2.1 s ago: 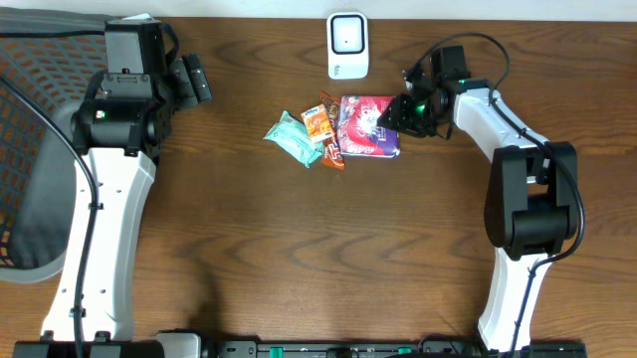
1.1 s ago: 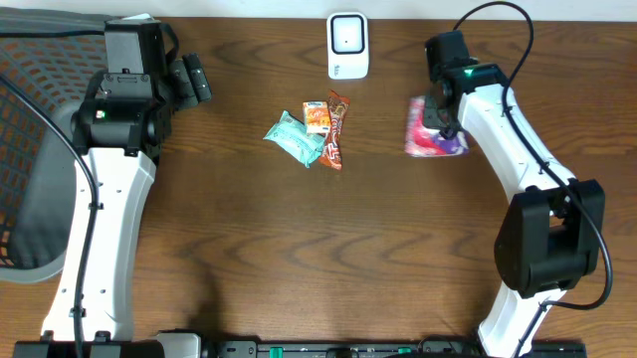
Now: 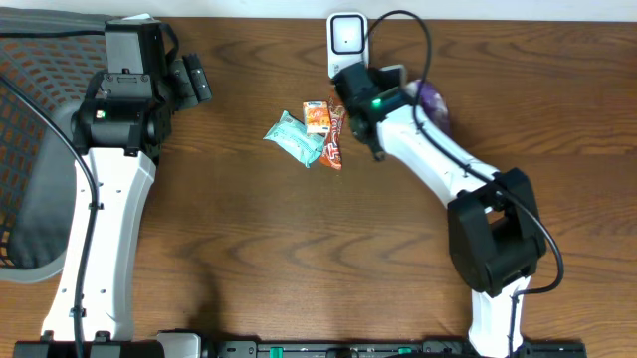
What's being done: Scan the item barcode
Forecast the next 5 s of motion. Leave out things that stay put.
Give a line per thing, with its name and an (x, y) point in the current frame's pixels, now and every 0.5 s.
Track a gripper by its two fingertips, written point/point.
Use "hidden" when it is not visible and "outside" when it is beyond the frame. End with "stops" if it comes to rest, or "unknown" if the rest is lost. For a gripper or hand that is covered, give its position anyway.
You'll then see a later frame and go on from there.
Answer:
pink and purple packet: (422, 111) (399, 128) (399, 128) (397, 129) (399, 133) (444, 121) (425, 114) (386, 126) (383, 127) (380, 125) (376, 88)
right gripper: (408, 115)/(414, 117) (371, 114)/(397, 115) (436, 97)/(452, 101) (414, 121)/(432, 127) (413, 132)/(421, 135) (453, 124)/(459, 126) (411, 118)/(422, 119) (387, 115)/(407, 116) (408, 109)/(429, 113) (391, 129)/(402, 132) (389, 93)/(394, 97)

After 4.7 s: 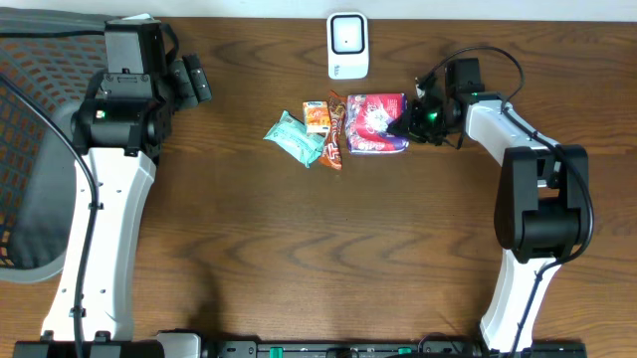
pink and purple packet: (376, 123) (375, 64) (361, 39) (372, 20) (472, 37) (530, 97) (530, 97) (535, 98) (564, 115) (581, 125) (581, 125)
right gripper: (388, 128)/(394, 131) (389, 70)/(394, 74) (376, 46)/(379, 51) (387, 28)/(389, 33) (488, 44)/(492, 49) (551, 96)/(560, 103) (548, 102)/(561, 109) (547, 109)/(554, 114) outside outside (564, 124)/(577, 131)

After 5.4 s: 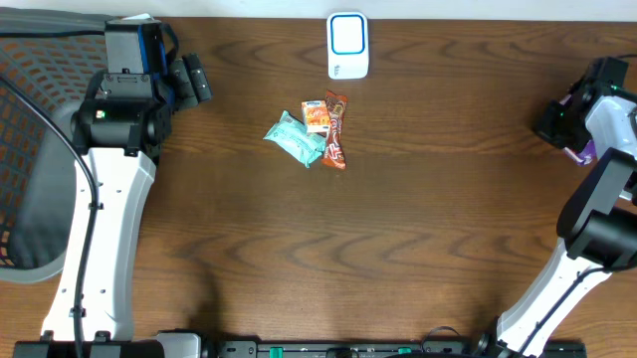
pink and purple packet: (581, 125) (598, 119) (607, 112) (607, 109) (607, 107) (612, 106) (615, 105) (617, 105) (619, 104) (627, 103) hidden
right gripper: (549, 129)/(563, 135) (577, 127)/(586, 132) (594, 112)/(601, 118) (580, 95)/(590, 104) (569, 103)/(581, 111) (598, 117)/(606, 121) (601, 117)/(610, 121) (598, 114)/(609, 118) (595, 111)/(607, 115) (603, 99)/(615, 105) (602, 99)/(615, 105)

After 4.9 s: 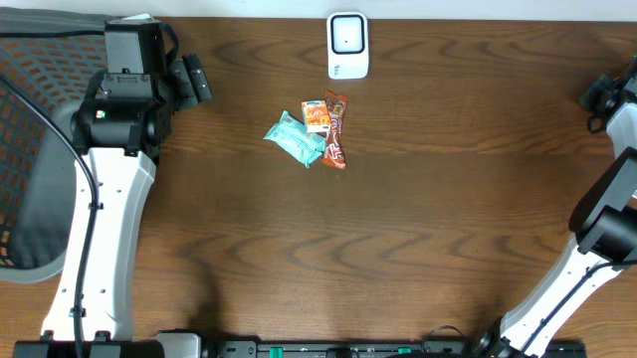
red-brown candy bar: (334, 129) (334, 129) (334, 129) (334, 129) (334, 129) (334, 129) (334, 129) (344, 129) (351, 112) (349, 85) (339, 88)
right gripper: (602, 99)/(615, 105) (602, 99)/(615, 105) (538, 95)/(550, 101) (449, 89)/(462, 95) (367, 88)/(381, 94) (325, 121)/(348, 123) (326, 132)/(346, 133) (340, 135)/(347, 135) (348, 120)/(354, 121) (345, 99)/(349, 103) (339, 102)/(343, 106)

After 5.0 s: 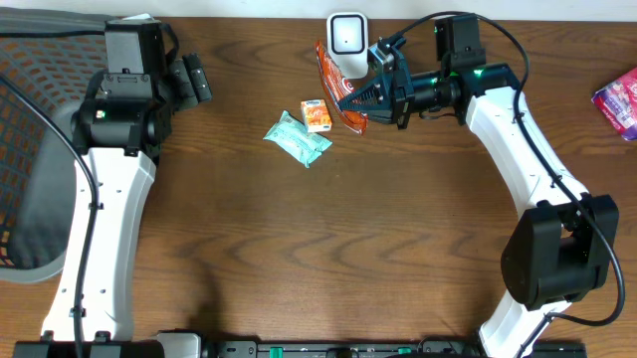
red-brown candy bar: (338, 88) (368, 113) (398, 137) (415, 152) (414, 154) stops
right gripper: (338, 102)/(342, 106) (364, 122)/(369, 126) (390, 141)/(396, 145) (401, 141)/(411, 147) (395, 126)/(414, 133) (400, 134)/(418, 138) (400, 144)/(414, 148) (400, 155)/(410, 159) (419, 144)/(433, 149) (423, 140)/(440, 145) (418, 140)/(436, 145)

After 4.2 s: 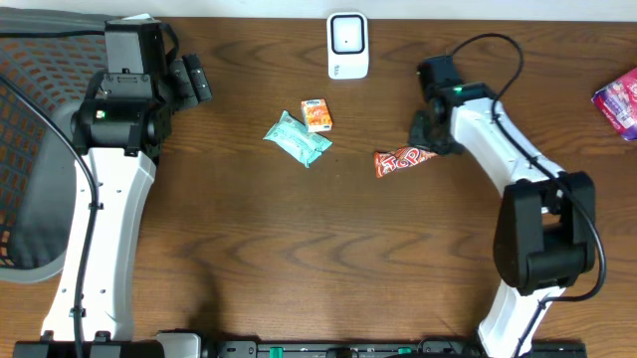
right gripper: (426, 139)/(442, 145) (421, 140)/(438, 145) (416, 141)/(435, 145) (400, 145)/(420, 149) (378, 157)/(396, 159) (396, 141)/(414, 143) (410, 147)/(428, 151) (408, 149)/(424, 153) (434, 143)/(452, 147) (440, 161)/(456, 164) (454, 129)/(472, 134)

